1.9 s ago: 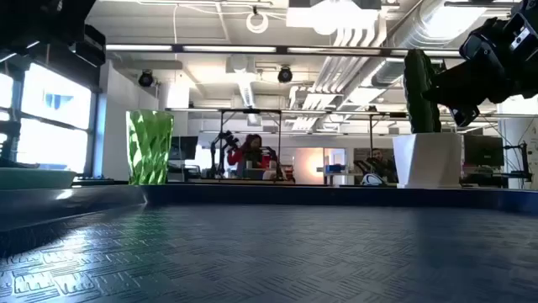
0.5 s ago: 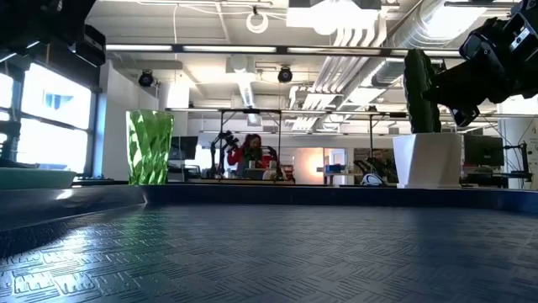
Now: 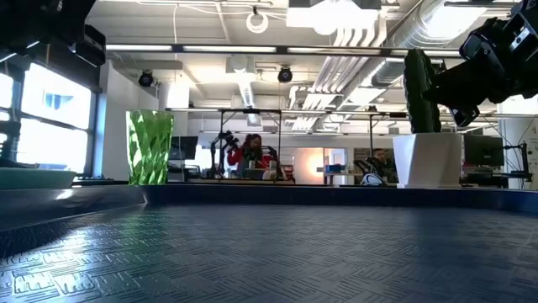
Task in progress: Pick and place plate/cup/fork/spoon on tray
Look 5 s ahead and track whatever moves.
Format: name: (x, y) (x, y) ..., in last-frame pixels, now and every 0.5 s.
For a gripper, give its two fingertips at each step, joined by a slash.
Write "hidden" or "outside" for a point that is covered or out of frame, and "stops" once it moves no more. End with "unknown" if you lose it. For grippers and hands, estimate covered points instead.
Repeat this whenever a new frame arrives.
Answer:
robot's left gripper: outside outside outside outside outside outside outside outside outside outside (104, 1)/outside
robot's right gripper: (430, 83)/(422, 95) (430, 83)/(422, 95) (430, 83)/(422, 95) (430, 83)/(422, 95) (428, 81)/(421, 95) (423, 70)/(420, 89) outside/(429, 18) outside/(461, 2) outside (521, 18)/outside outside

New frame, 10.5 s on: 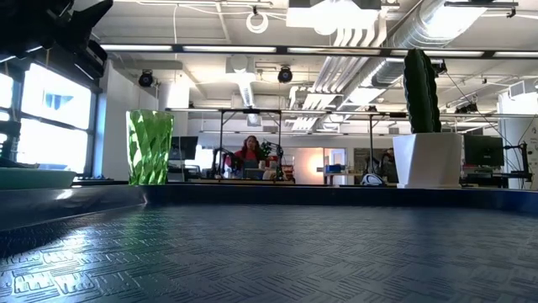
light-coloured fork: hidden hidden (509, 158) (515, 184) (520, 189) (525, 200) (526, 203) stops
robot's left gripper: (110, 1)/outside (110, 2)/outside (110, 3)/outside (111, 8)/outside (111, 9)/outside (111, 9)/outside (111, 11)/outside (111, 11)/outside (120, 17)/(112, 5) (125, 18)/(118, 5) (130, 21)/(120, 1)
robot's right gripper: outside outside outside outside outside outside outside outside outside outside (475, 112)/(503, 111)

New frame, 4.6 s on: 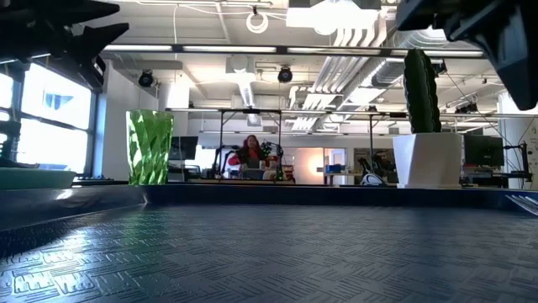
green faceted cup: (150, 147) (150, 147) (150, 147) (150, 147) (150, 147) (149, 147) (145, 147) (142, 144) (167, 77) (171, 19) (168, 52)
robot's left gripper: (128, 25)/(119, 11) (130, 14)/outside (130, 39)/(126, 30) (145, 47)/(144, 44) (146, 93)/(147, 92) (146, 113)/(146, 113) (146, 124)/(145, 124) (146, 119)/(146, 119) (161, 46)/(160, 45) outside (156, 4)/(155, 3)
robot's right gripper: (532, 108)/outside (448, 112)/(474, 114) (333, 89)/(351, 96) (318, 36)/(329, 45) (321, 18)/(331, 28) (321, 19)/(331, 28) (321, 19)/(331, 28) (321, 23)/(331, 32) (324, 27)/(334, 36) (324, 30)/(334, 38) (333, 47)/(343, 53)

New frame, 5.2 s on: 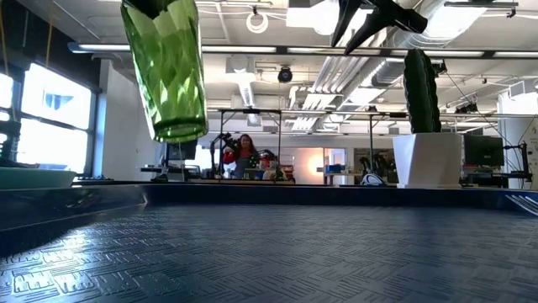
green faceted cup: (166, 65) (169, 95) (171, 123) (174, 124) stops
robot's left gripper: (156, 20)/(155, 19) (163, 49)/(161, 48) (166, 78)/(165, 77) (166, 79)/(161, 76) (174, 67)/(164, 58) (185, 29)/(171, 11) (163, 29)/(152, 20) (145, 9)/(138, 3) outside stops
robot's right gripper: (333, 47)/(344, 54) (334, 47)/(344, 54) (334, 48)/(345, 54) (334, 48)/(345, 54) (334, 48)/(345, 54) (334, 48)/(345, 54) (335, 49)/(345, 55) (320, 56)/(330, 62) (283, 21)/(289, 30) (278, 5)/(283, 15) (285, 62)/(293, 67)

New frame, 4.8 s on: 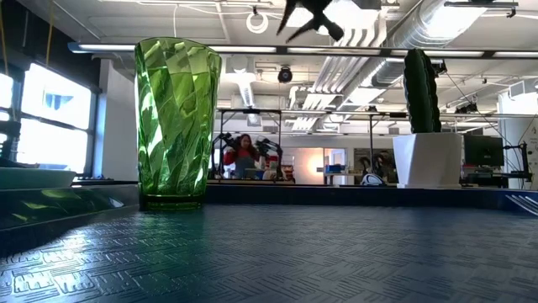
robot's right gripper: (277, 35)/(284, 42) (292, 95)/(301, 98) (288, 132)/(297, 134) (293, 153)/(301, 155) (297, 167)/(305, 169) (298, 180)/(307, 182) (295, 187)/(304, 188) (292, 198)/(301, 199) stops

